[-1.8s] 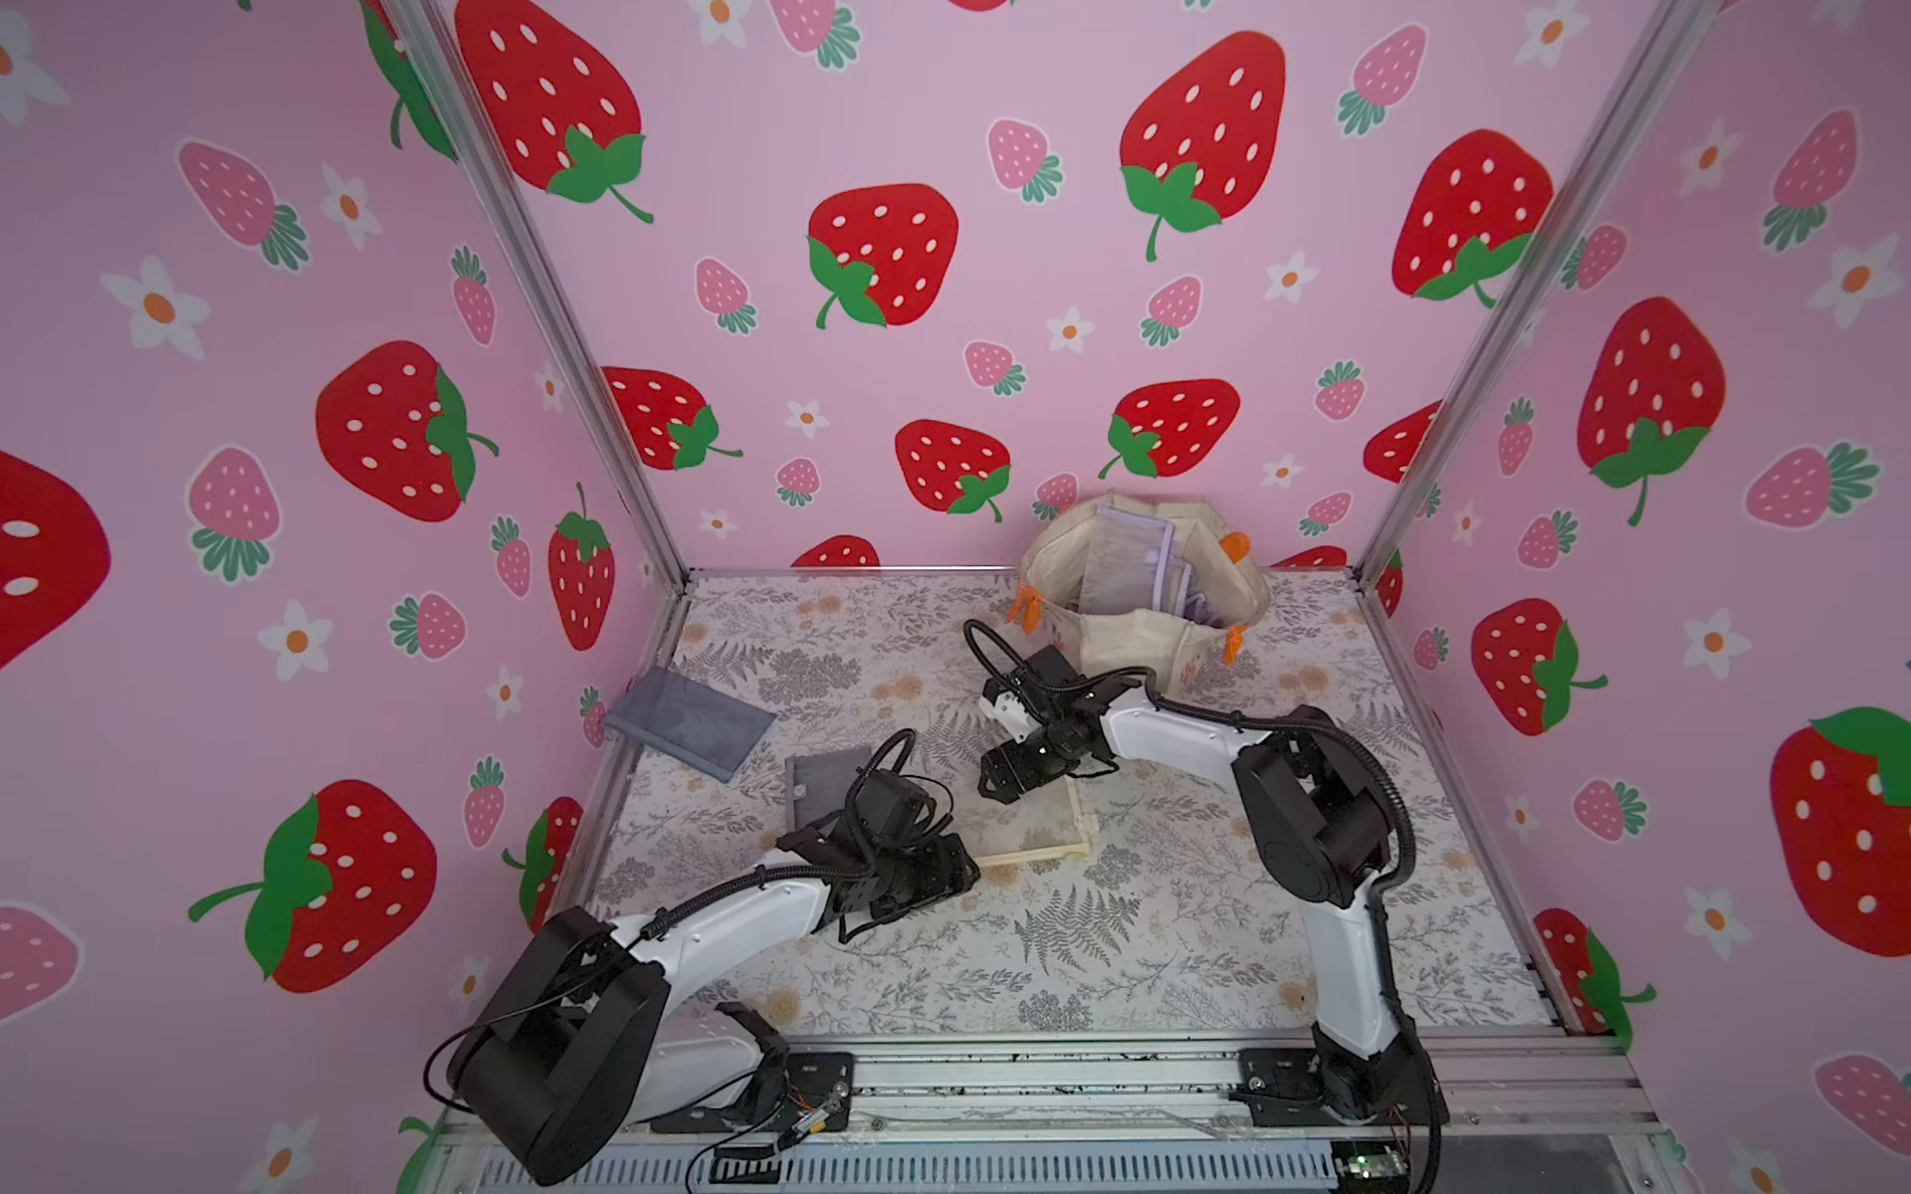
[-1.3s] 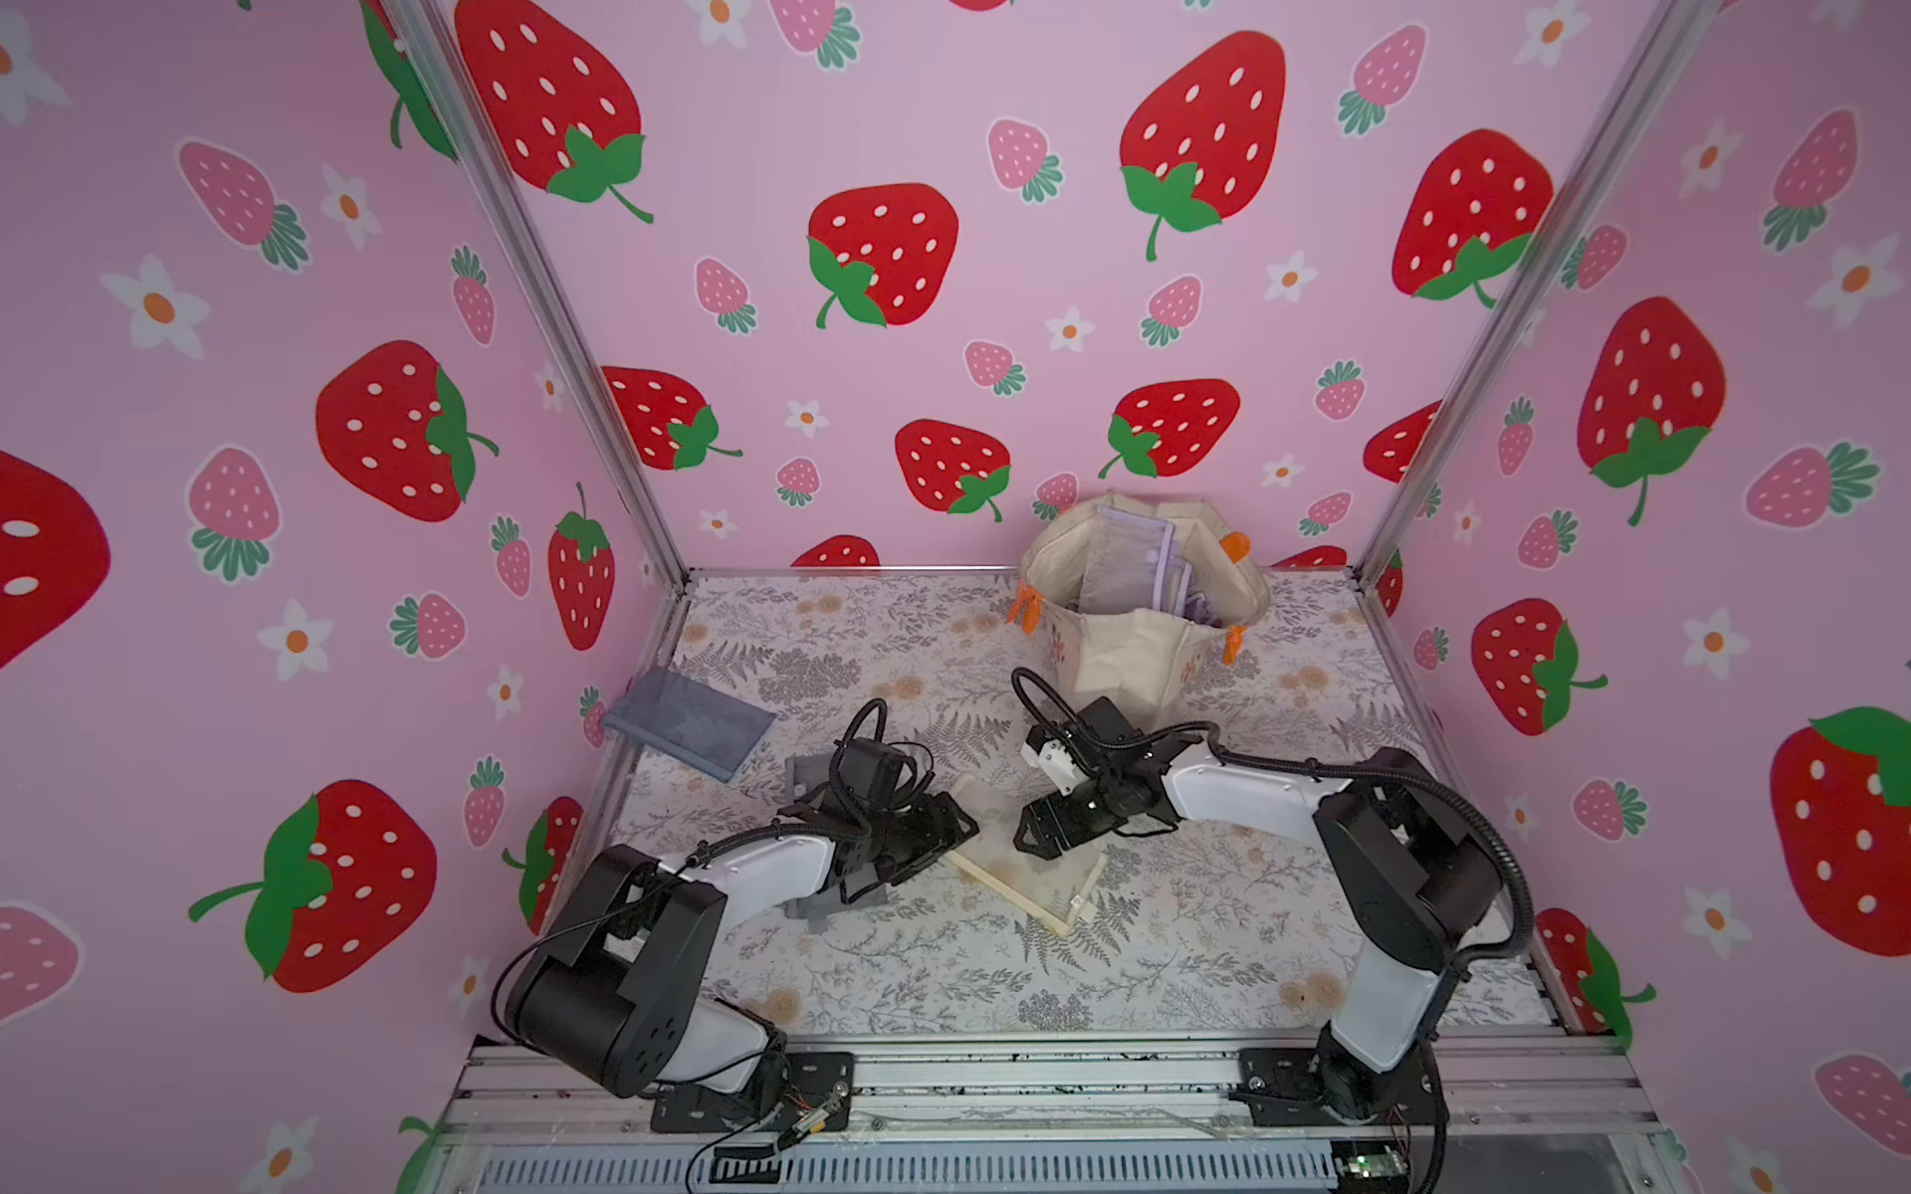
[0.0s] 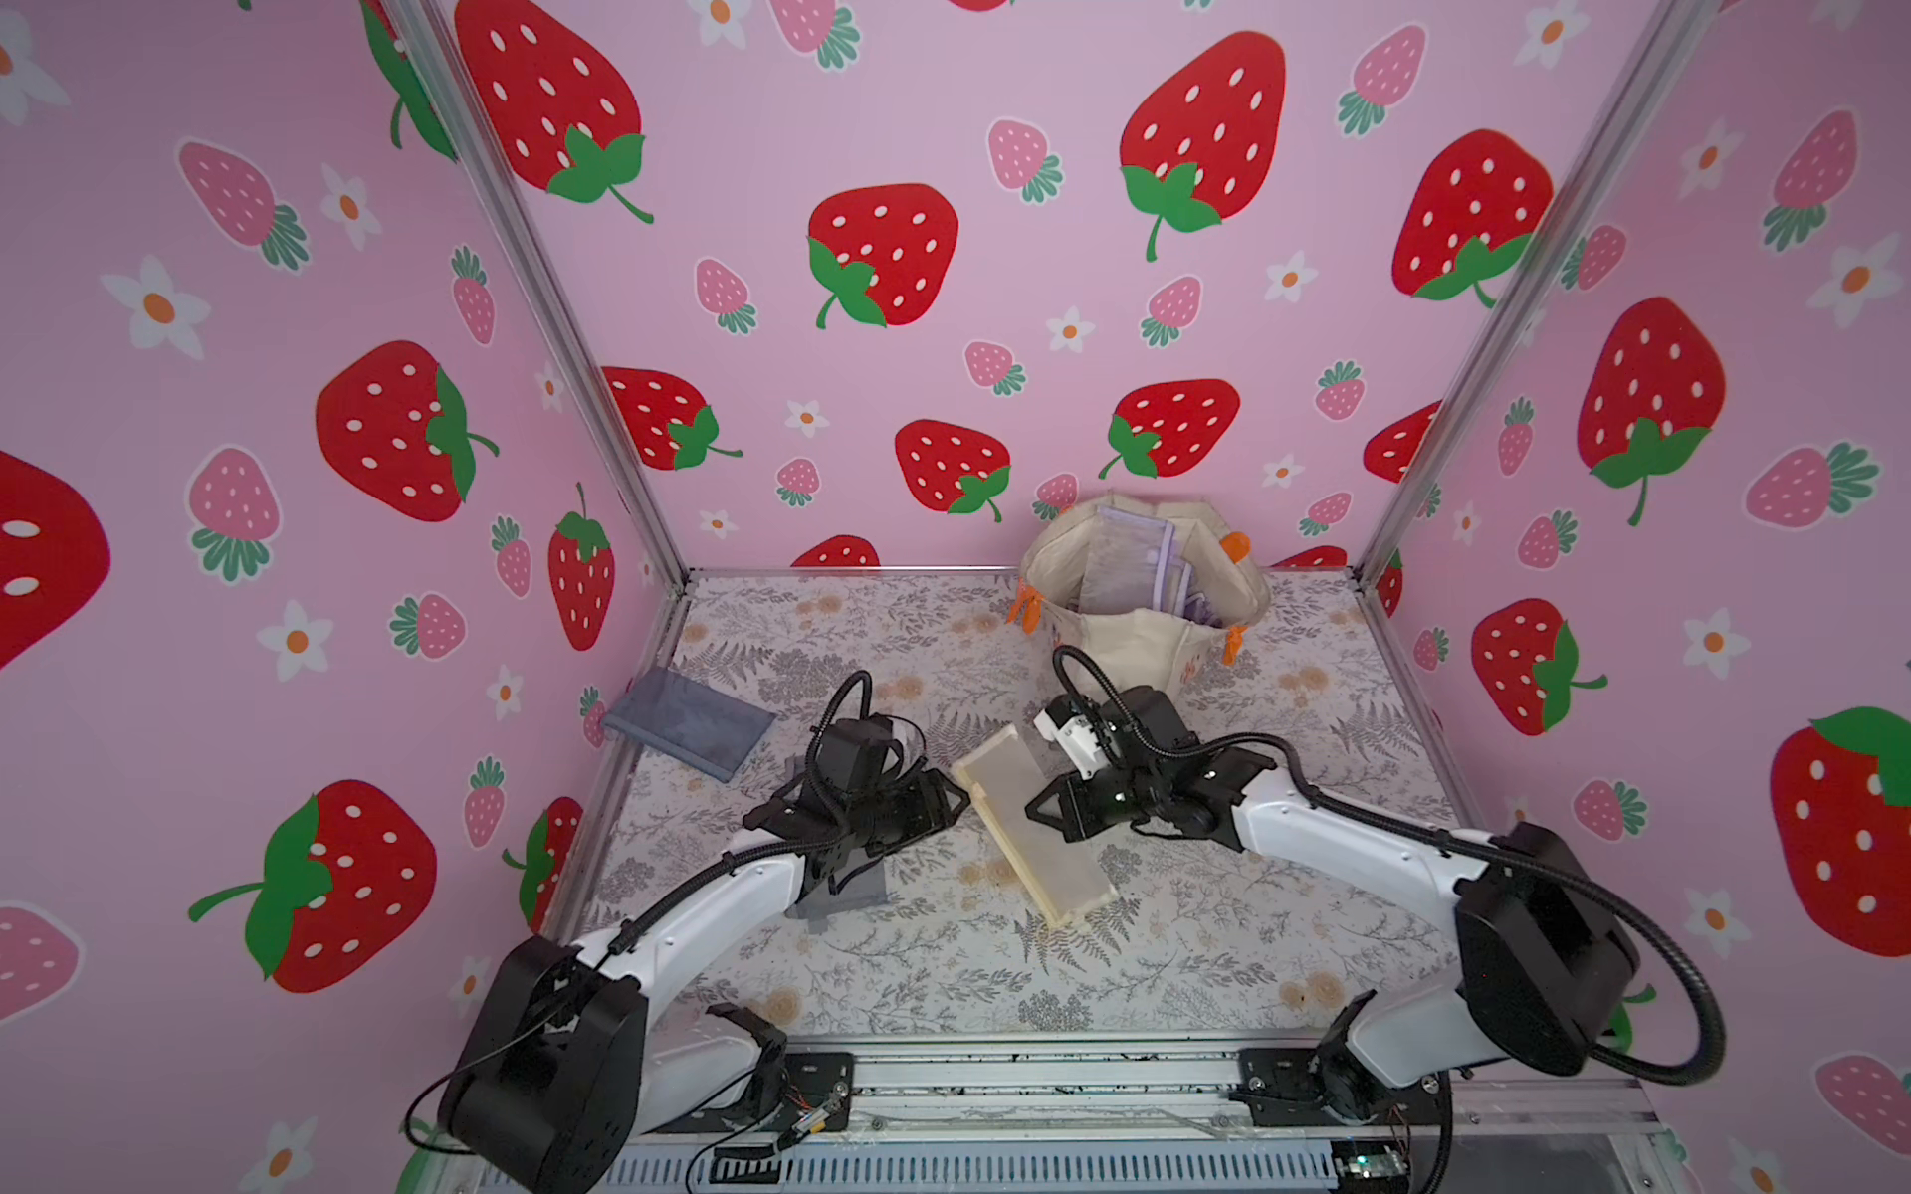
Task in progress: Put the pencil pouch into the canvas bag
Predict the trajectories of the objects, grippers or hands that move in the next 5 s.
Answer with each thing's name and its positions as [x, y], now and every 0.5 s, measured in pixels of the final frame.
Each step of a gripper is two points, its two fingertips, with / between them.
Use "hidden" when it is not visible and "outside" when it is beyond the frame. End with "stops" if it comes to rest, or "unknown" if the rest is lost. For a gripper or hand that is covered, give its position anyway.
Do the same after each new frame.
cream mesh pencil pouch: [1033, 827] [1105, 594] [1191, 472] [1165, 573] [1158, 573] [1152, 573] [1150, 578] [1148, 591] [1140, 603] stops
robot's left gripper: [932, 817]/[968, 799] [901, 784]/[959, 772] [899, 780]/[957, 770] [900, 786]/[958, 774] [903, 786]/[961, 773] [903, 782]/[961, 770] [902, 781]/[960, 769] [902, 780]/[960, 767] [898, 780]/[957, 767] [802, 802]/[863, 771] [770, 870]/[826, 822]
robot's right gripper: [1027, 812]/[1029, 811] [1108, 583]/[1110, 582] [1198, 459]/[1201, 459] [1170, 559]/[1172, 560] [1163, 569]/[1181, 575] [1176, 538]/[1212, 542] [1168, 567]/[1171, 568] [1149, 598]/[1161, 600] [1179, 570]/[1214, 570] [1119, 598]/[1182, 575] [991, 776]/[1042, 735]

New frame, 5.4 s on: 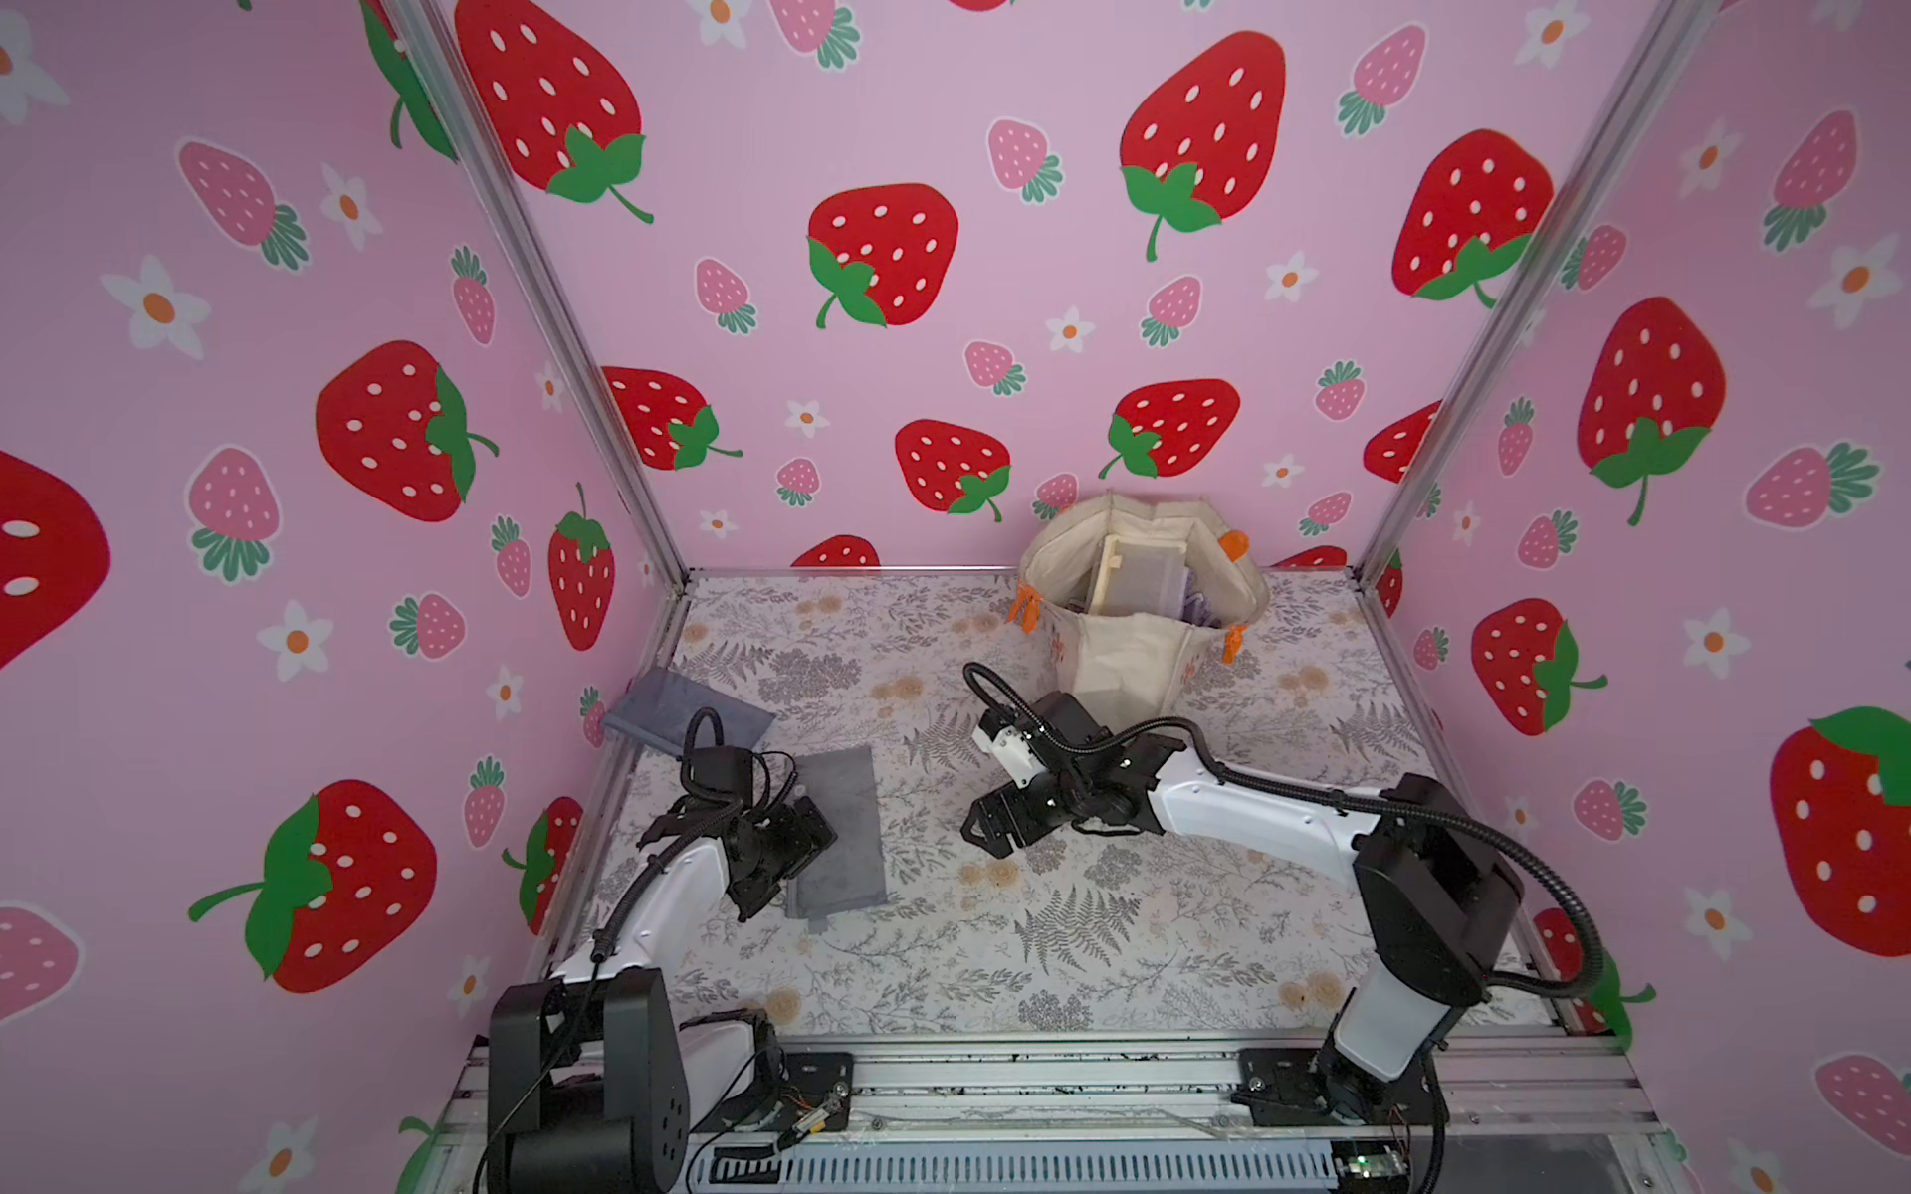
grey mesh pencil pouch: [836, 830] [850, 818] [869, 803] [887, 791] [902, 804] [915, 805] [927, 786] [967, 731] [1081, 549] [1167, 487] [1144, 540]
robot's left gripper: [781, 884]/[833, 835] [825, 858]/[865, 827] [854, 856]/[875, 841] [882, 851]/[883, 850] [897, 856]/[898, 855] [916, 863]/[917, 863] [915, 848]/[916, 848] [900, 824]/[939, 816] [883, 818]/[933, 809] stops
robot's right gripper: [964, 834]/[1013, 806] [946, 834]/[988, 817] [921, 813]/[955, 803] [924, 819]/[950, 812] [933, 816]/[957, 811] [932, 793]/[948, 792] [949, 787]/[951, 786] [977, 754]/[979, 753] [1101, 567]/[1103, 567] [1181, 499]/[1184, 500] [1157, 573]/[1160, 574]

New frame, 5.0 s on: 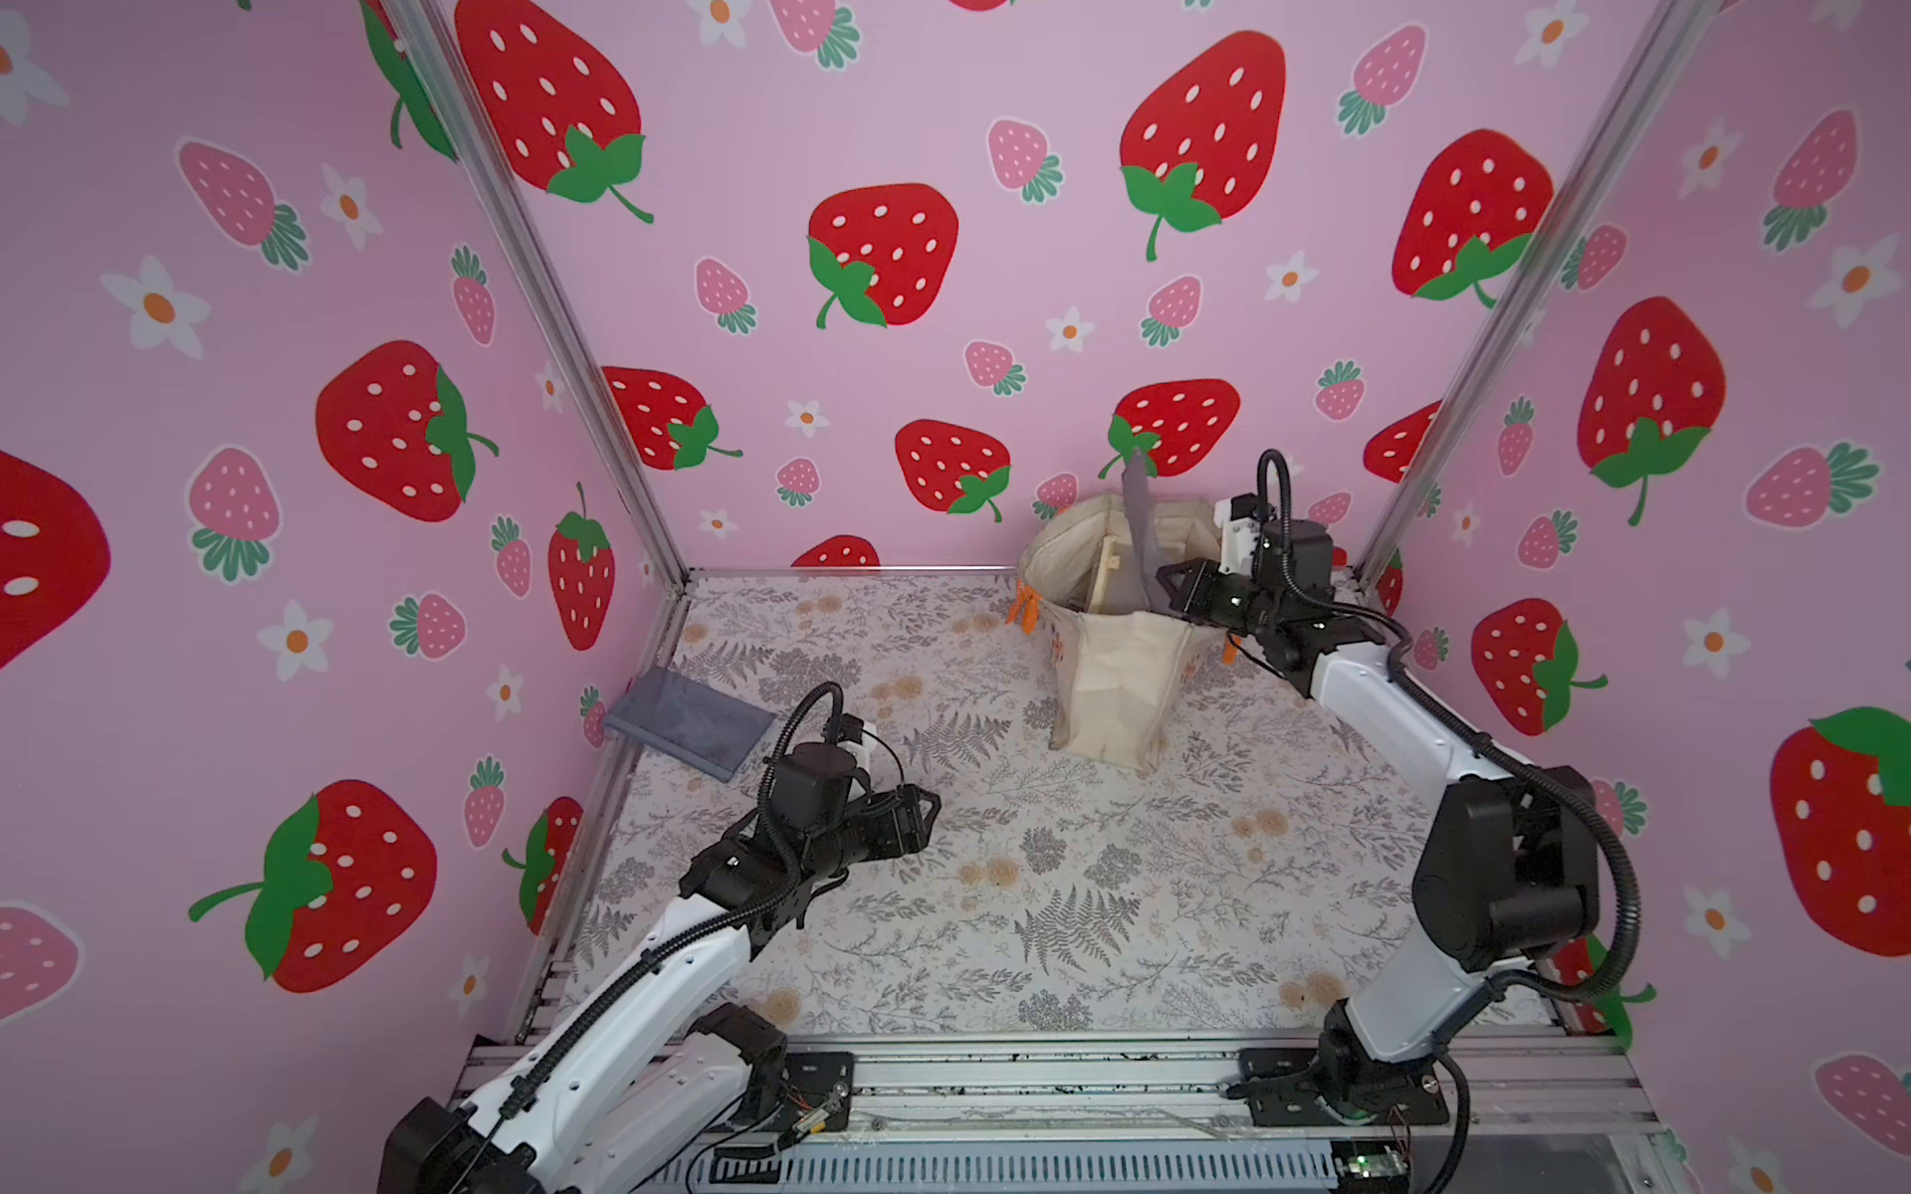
grey mesh pencil pouch: [1144, 540] [1129, 552] [1129, 552] [1141, 572] [1137, 583] [1139, 587] [1143, 589] [1145, 591] [1141, 591] [1140, 595] [1138, 609]
robot's left gripper: [889, 809]/[939, 802] [892, 805]/[941, 798] [891, 802]/[940, 795] [891, 802]/[940, 795] [891, 802]/[940, 795] [892, 798]/[942, 791] [893, 799]/[942, 792] [892, 797]/[941, 790] [874, 794]/[924, 784] [838, 786]/[886, 766] [748, 777]/[792, 744]
robot's right gripper: [1157, 573]/[1160, 574] [1137, 582]/[1139, 583] [1138, 585]/[1140, 586] [1145, 597]/[1156, 601] [1161, 571]/[1200, 580] [1130, 552]/[1165, 554] [1148, 588]/[1150, 588] [1154, 586]/[1158, 588] [1162, 575]/[1201, 584] [1145, 546]/[1169, 546] [1146, 596]/[1170, 595]

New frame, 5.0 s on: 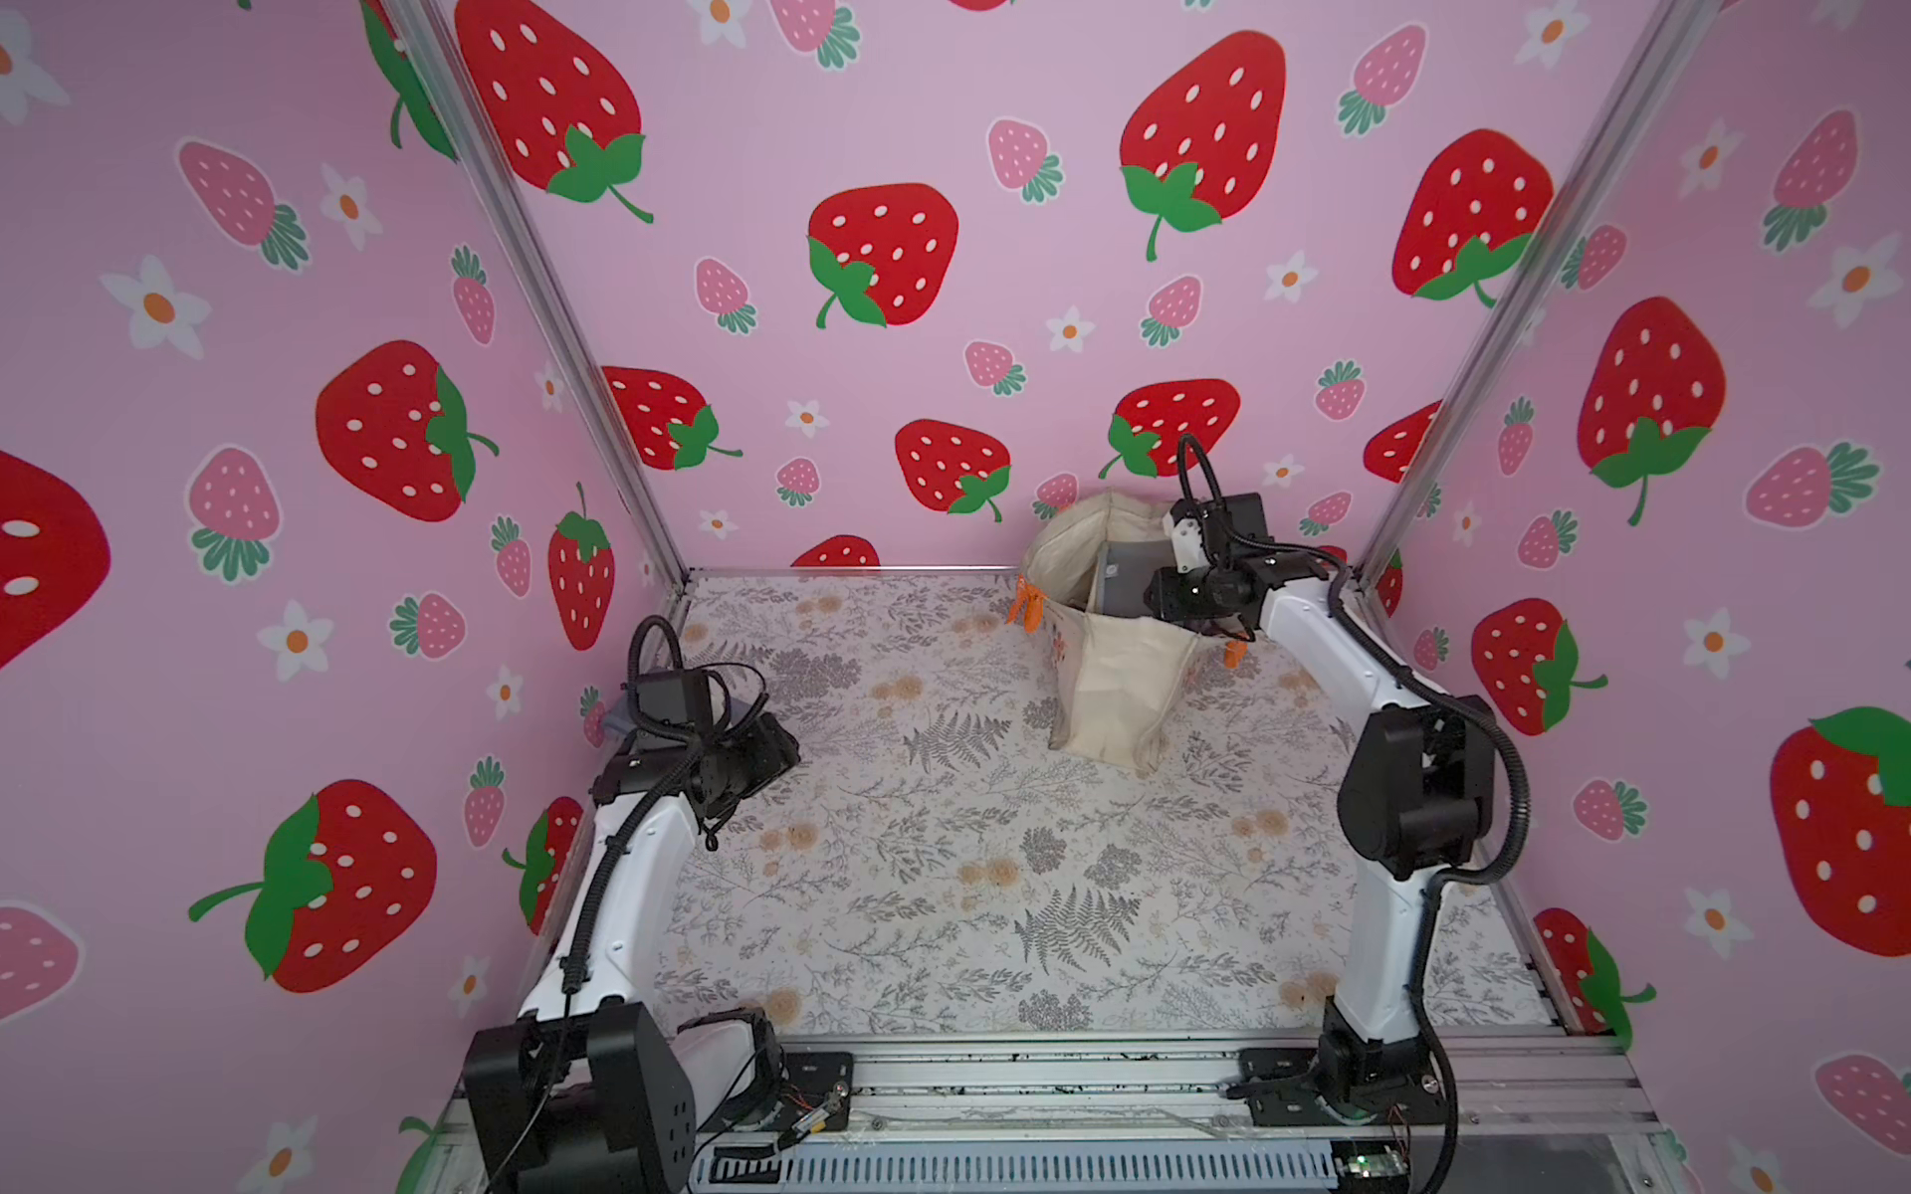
blue mesh pencil pouch: [690, 719] [690, 719] [692, 719] [696, 719] [696, 719] [787, 765] [885, 814] [911, 827] [911, 827] [923, 825] [932, 821]
robot's left gripper: [753, 775]/[797, 743] [706, 765]/[745, 730] [718, 774]/[740, 752] [714, 746]/[733, 730] [729, 734]/[745, 722] [785, 761]/[802, 749] [929, 845]/[948, 836] [878, 805]/[905, 792] [837, 841]/[863, 819] [870, 813]/[890, 795] [888, 809]/[891, 807]
robot's right gripper: [1145, 597]/[1167, 596] [1170, 530]/[1229, 518] [1106, 605]/[1160, 582] [1098, 627]/[1150, 604] [1083, 658]/[1143, 634] [1081, 663]/[1140, 639] [1076, 692]/[1134, 669] [995, 785]/[1048, 760] [964, 812]/[1012, 795] [941, 803]/[975, 793] [935, 807]/[960, 802]

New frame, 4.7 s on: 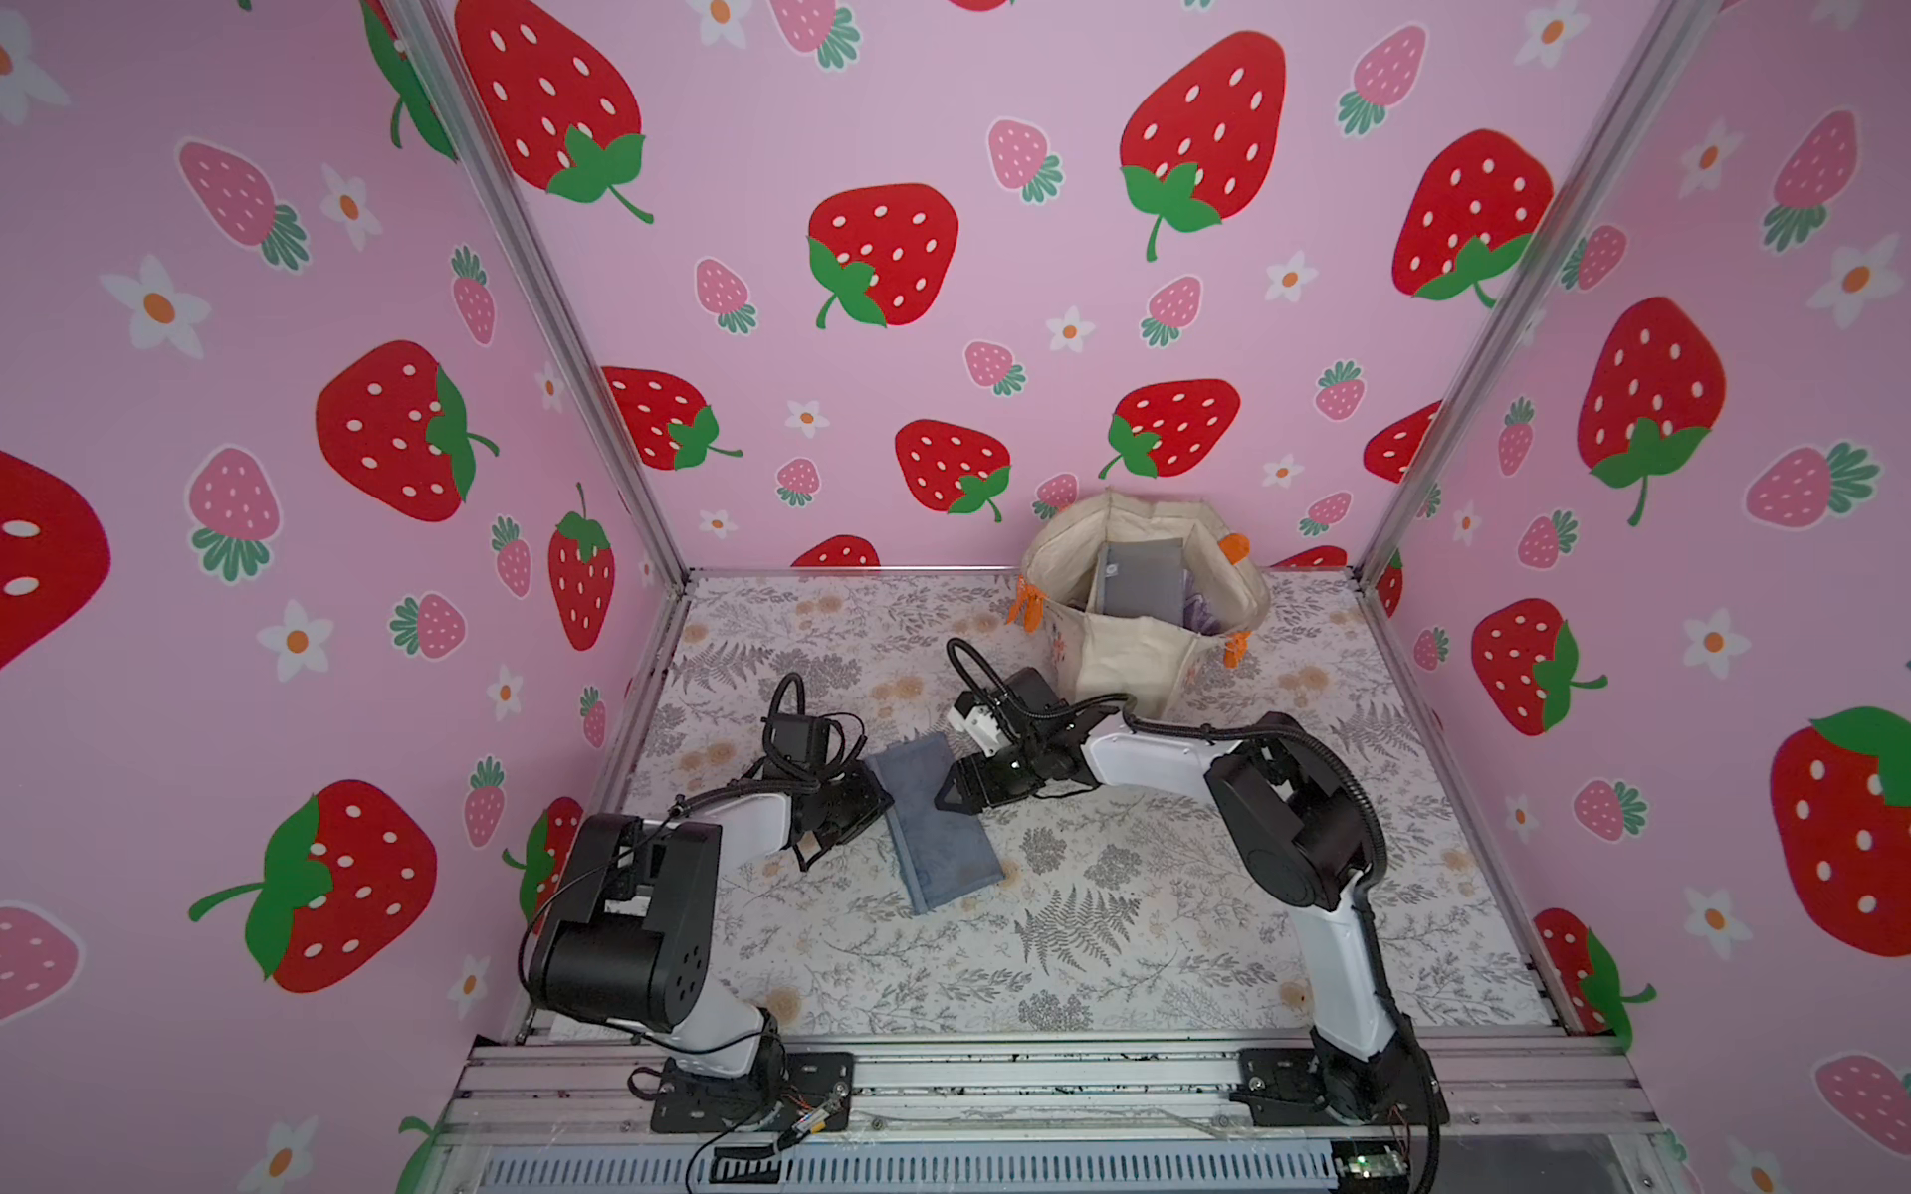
blue mesh pencil pouch: [932, 824] [933, 824] [933, 806] [941, 766] [963, 754] [1054, 630] [1162, 478] [1141, 582] [1141, 587] stops
robot's left gripper: [883, 810]/[893, 801] [890, 810]/[891, 809] [882, 784]/[882, 783] [894, 726]/[895, 725] [913, 726]/[913, 725] [888, 739]/[929, 724] stops
robot's right gripper: [936, 805]/[966, 797] [935, 809]/[960, 804] [955, 790]/[994, 782] [971, 727]/[1004, 722] [961, 735]/[966, 733] [1066, 605]/[1068, 605] [1164, 459]/[1166, 460] [1143, 565]/[1145, 566] [1143, 570]/[1168, 576] [1168, 535]/[1209, 534] [1133, 571]/[1162, 570]

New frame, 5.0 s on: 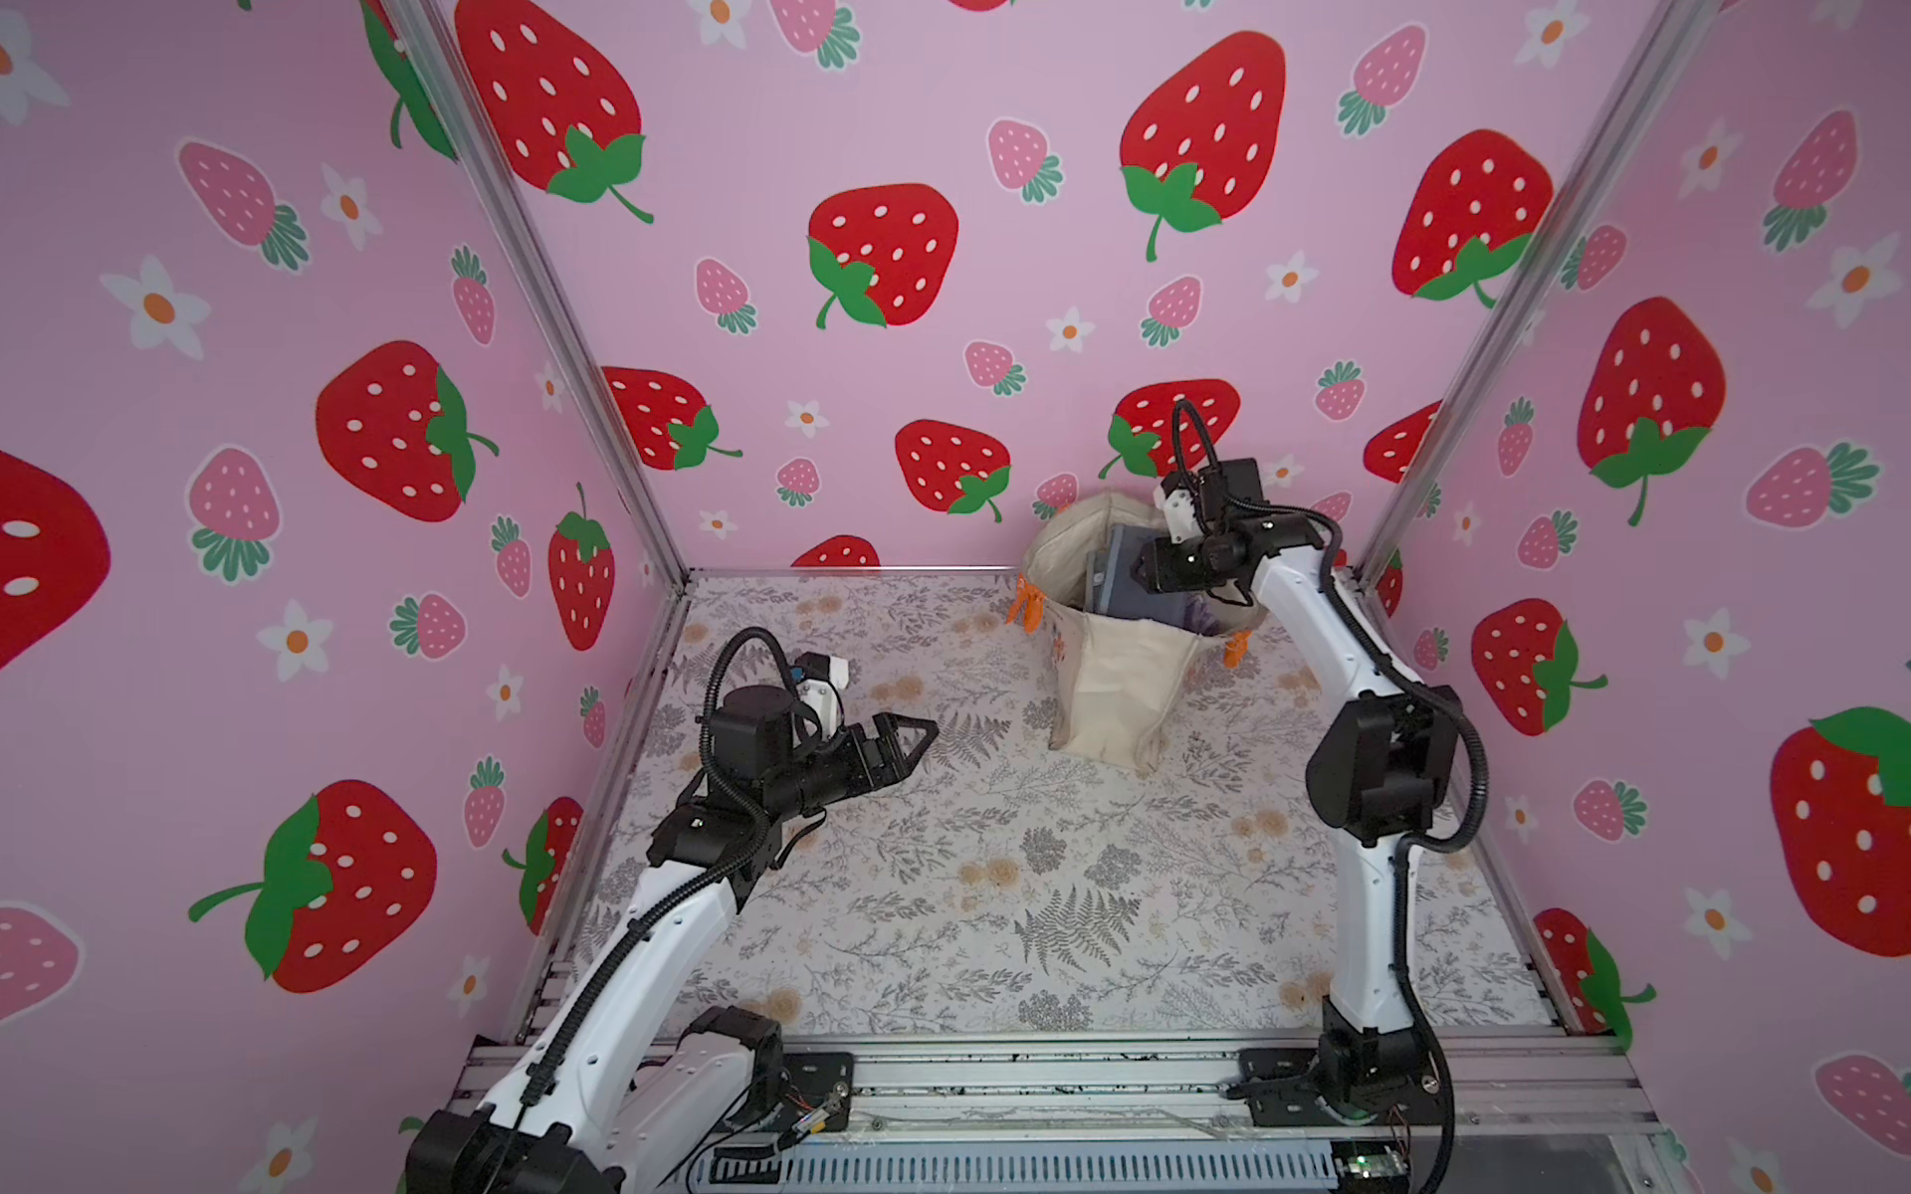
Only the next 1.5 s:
robot's left gripper: [890, 745]/[936, 729] [849, 752]/[911, 731] [709, 789]/[792, 762] [709, 797]/[787, 772]
robot's right gripper: [1133, 571]/[1162, 570] [1170, 532]/[1235, 522] [1266, 735]/[1352, 732] [1266, 751]/[1341, 762]

